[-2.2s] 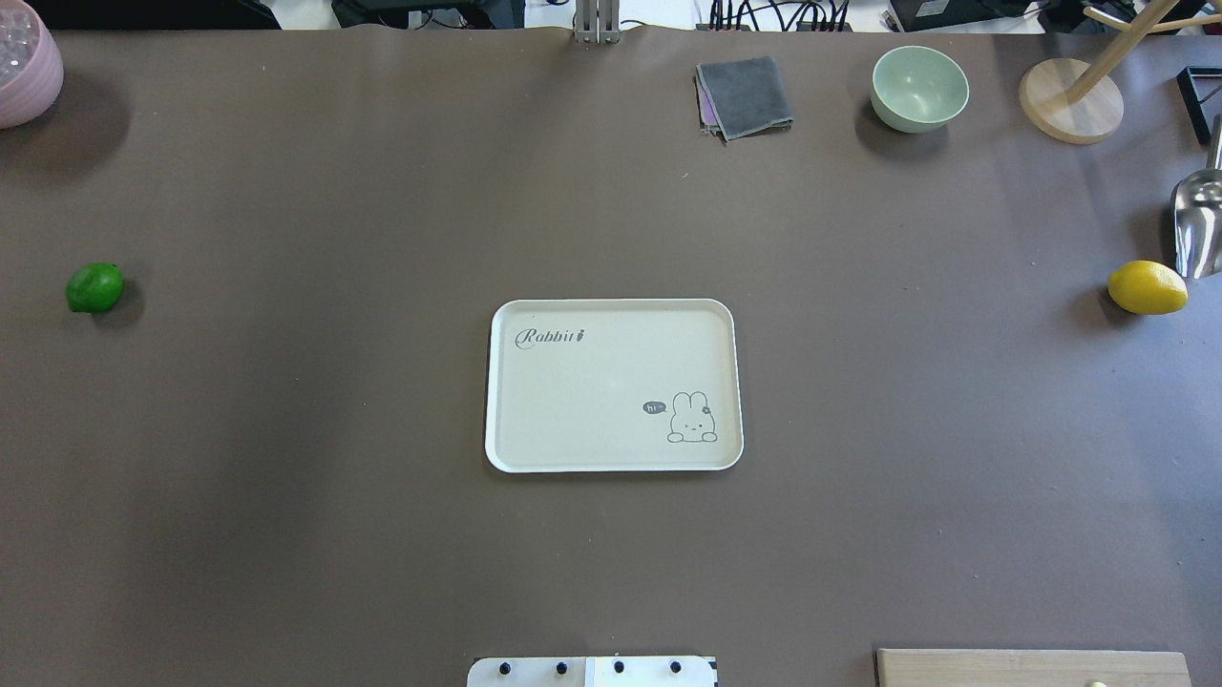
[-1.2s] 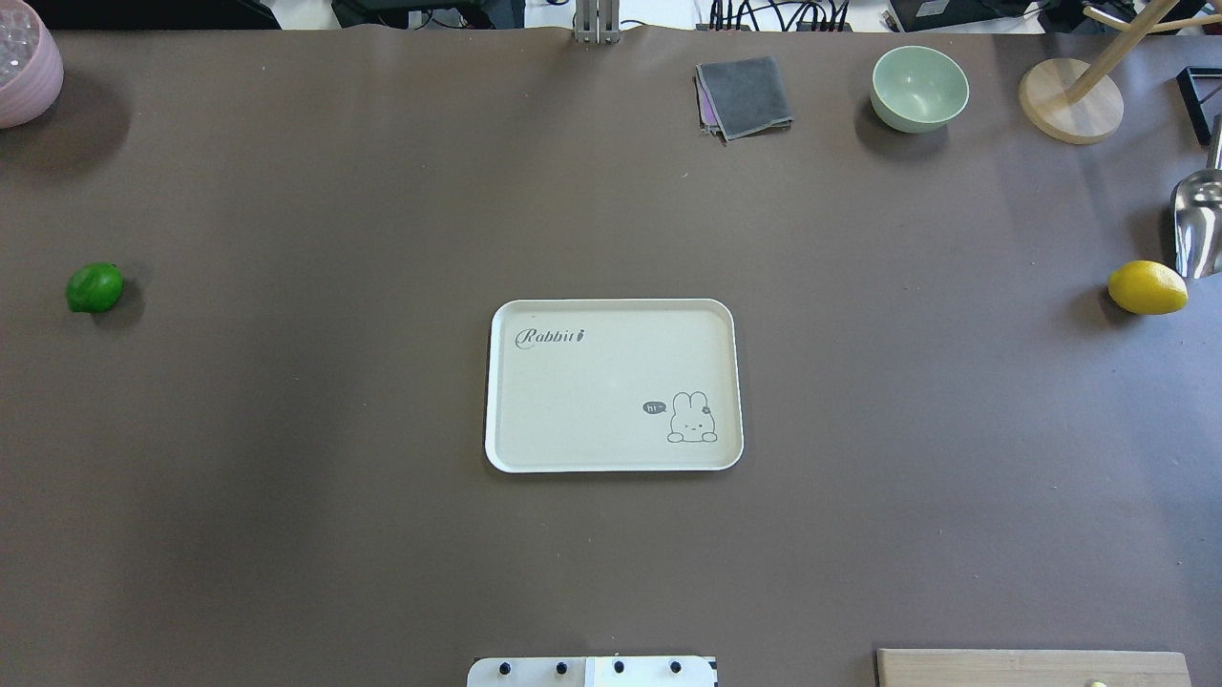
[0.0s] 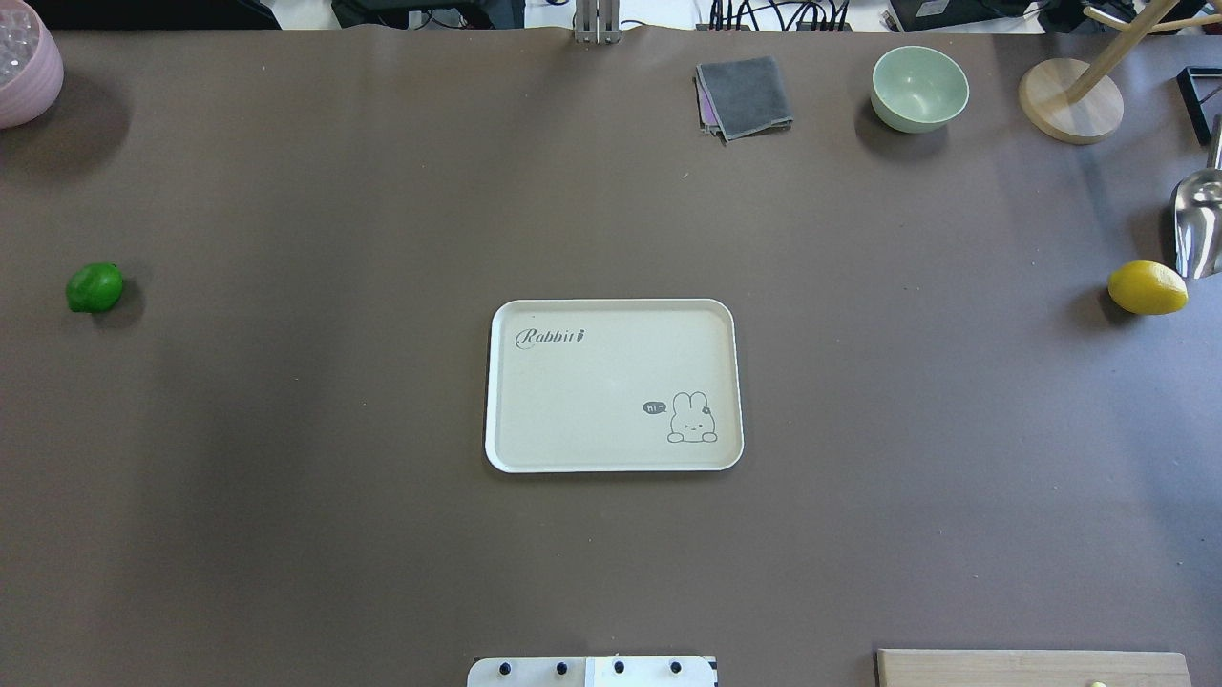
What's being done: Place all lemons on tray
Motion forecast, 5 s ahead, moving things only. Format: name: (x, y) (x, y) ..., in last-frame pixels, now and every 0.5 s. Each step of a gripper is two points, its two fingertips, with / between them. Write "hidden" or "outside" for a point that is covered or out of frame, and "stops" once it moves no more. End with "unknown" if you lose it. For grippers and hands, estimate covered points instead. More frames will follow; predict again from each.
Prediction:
green lime: (95, 288) (95, 288) (95, 288) (95, 288) (95, 288) (110, 277) (175, 259) (336, 274) (479, 314) (558, 343) (572, 343)
robot's left gripper: outside outside/(9, 227) (31, 224)/(78, 257) (62, 252)/(108, 283) (74, 269)/(117, 300) (99, 278)/(122, 296) (152, 244)/(178, 258) (326, 268)/(353, 272) (483, 313)/(513, 312) (517, 337)/(560, 336) (482, 319)/(541, 325)
robot's right gripper: outside (1169, 266)/outside stops

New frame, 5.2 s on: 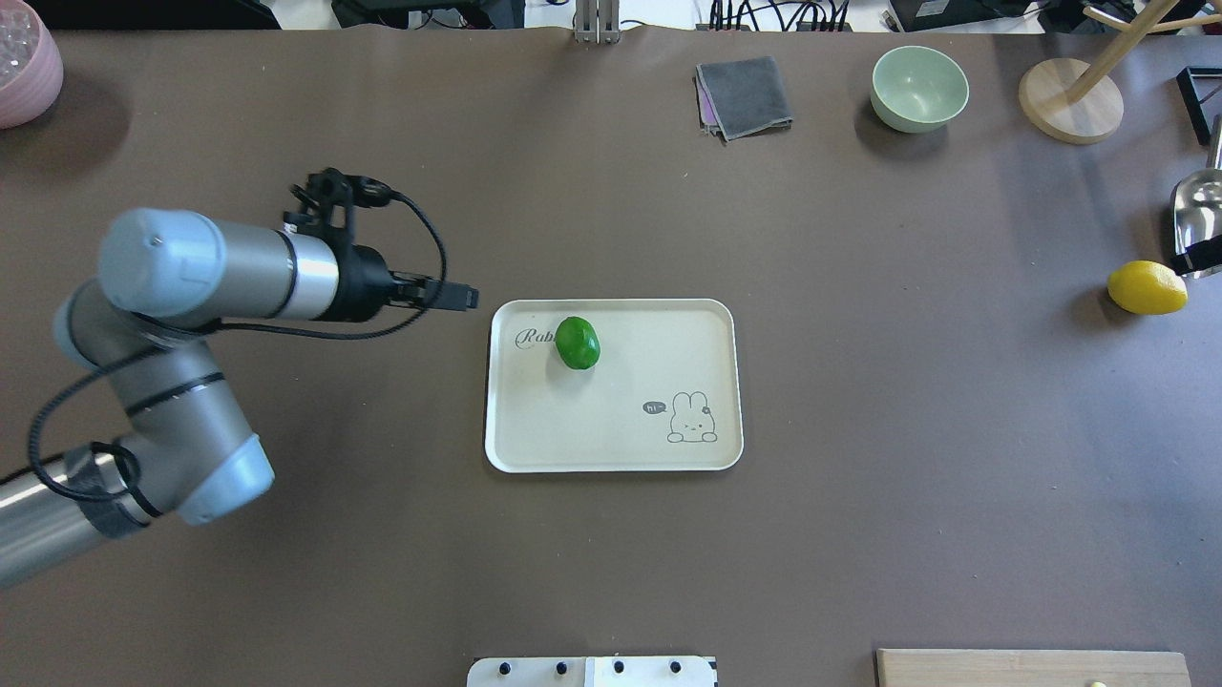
yellow lemon: (1148, 288) (1148, 288) (1148, 288) (1148, 288) (1148, 288) (1148, 288) (1146, 289) (1115, 276) (987, 282) (839, 311) (726, 339)
robot's left gripper: (420, 292)/(477, 301) (244, 232)/(295, 249) (214, 231)/(264, 251) stops
robot's right gripper: (1170, 268)/outside (1194, 302)/outside (1193, 298)/outside (1142, 312)/(1177, 257) (1151, 313)/(1183, 257) (1144, 321)/(1174, 265) (1132, 320)/(1158, 270) (1106, 292)/(1135, 257) (961, 288)/(1005, 275) (747, 334)/(793, 338) (665, 352)/(717, 358)

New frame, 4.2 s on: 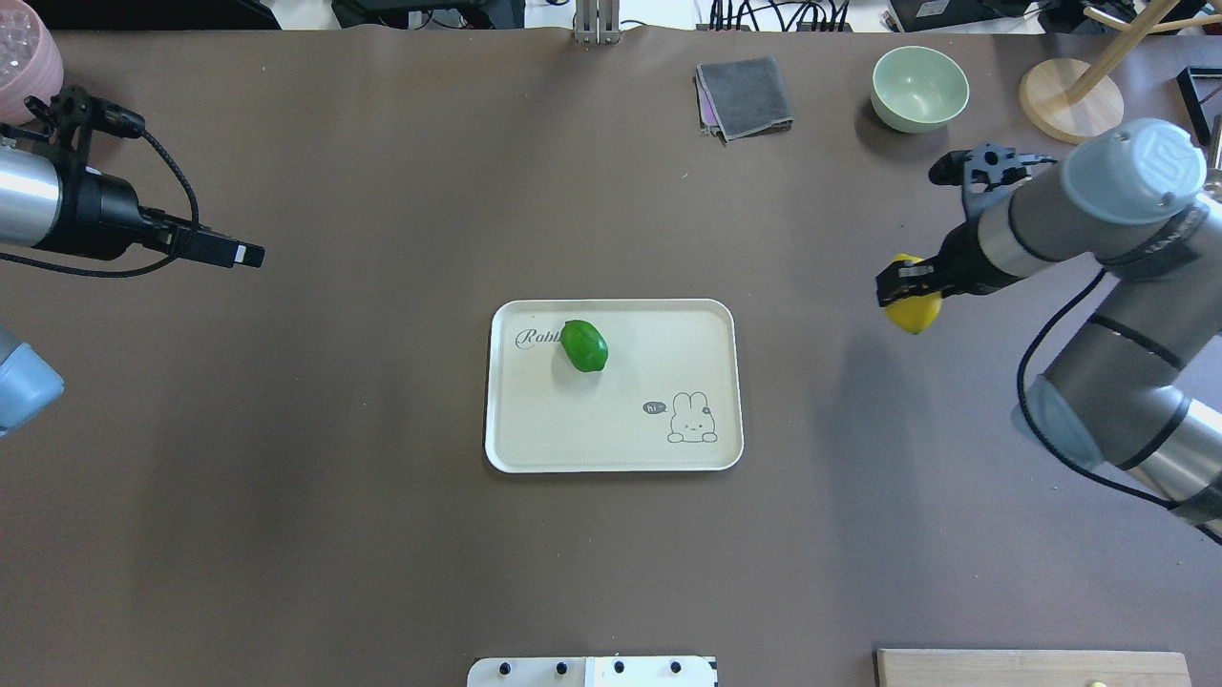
yellow lemon: (911, 294) (798, 321) (686, 349) (682, 339) stops
robot's left gripper: (210, 237)/(260, 257) (213, 237)/(262, 257) (214, 237)/(262, 257) (204, 239)/(253, 260) (76, 203)/(128, 236) outside outside outside outside outside outside
robot's right gripper: (878, 300)/(924, 295) (696, 351)/(743, 356) (667, 338)/(734, 344) (756, 272)/(830, 266) (977, 229)/(1048, 201) outside outside outside outside stops

